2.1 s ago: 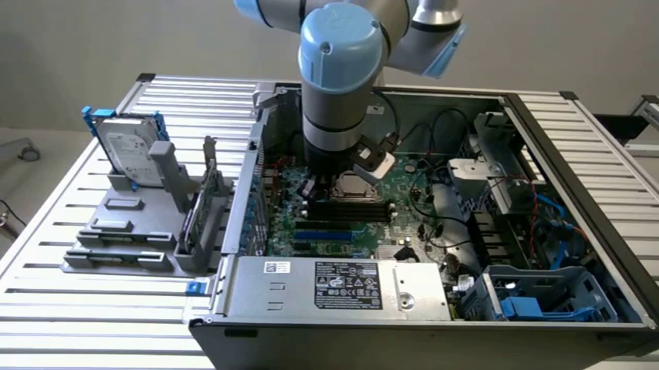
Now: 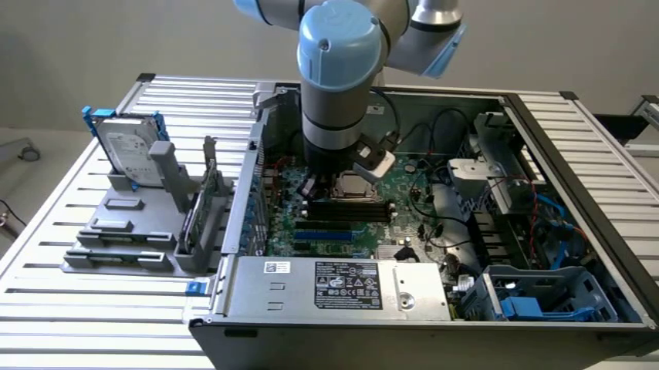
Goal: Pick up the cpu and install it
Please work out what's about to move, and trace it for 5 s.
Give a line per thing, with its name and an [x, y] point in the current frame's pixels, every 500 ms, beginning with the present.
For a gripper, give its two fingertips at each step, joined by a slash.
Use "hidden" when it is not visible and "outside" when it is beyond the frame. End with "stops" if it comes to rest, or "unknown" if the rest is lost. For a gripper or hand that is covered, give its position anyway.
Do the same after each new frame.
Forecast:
gripper: [329, 194]/[329, 194] [329, 193]/[329, 193] [329, 187]/[329, 186] [329, 179]/[330, 178] [331, 178]/[331, 178] [333, 180]/[333, 180] [335, 182]/[335, 182] [335, 186]/[336, 185] [334, 189]/[334, 189] [330, 192]/[330, 192] [329, 195]/[330, 194]

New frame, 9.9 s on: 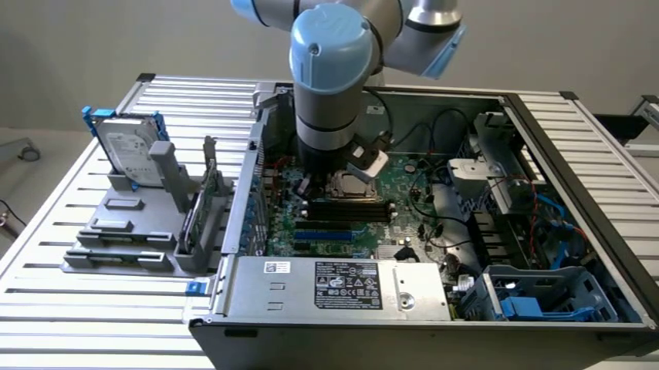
gripper: [324, 192]/[324, 192] [324, 182]/[324, 182] [324, 175]/[324, 174] [323, 170]/[323, 170] [322, 167]/[322, 166] [320, 165]/[321, 164] stops

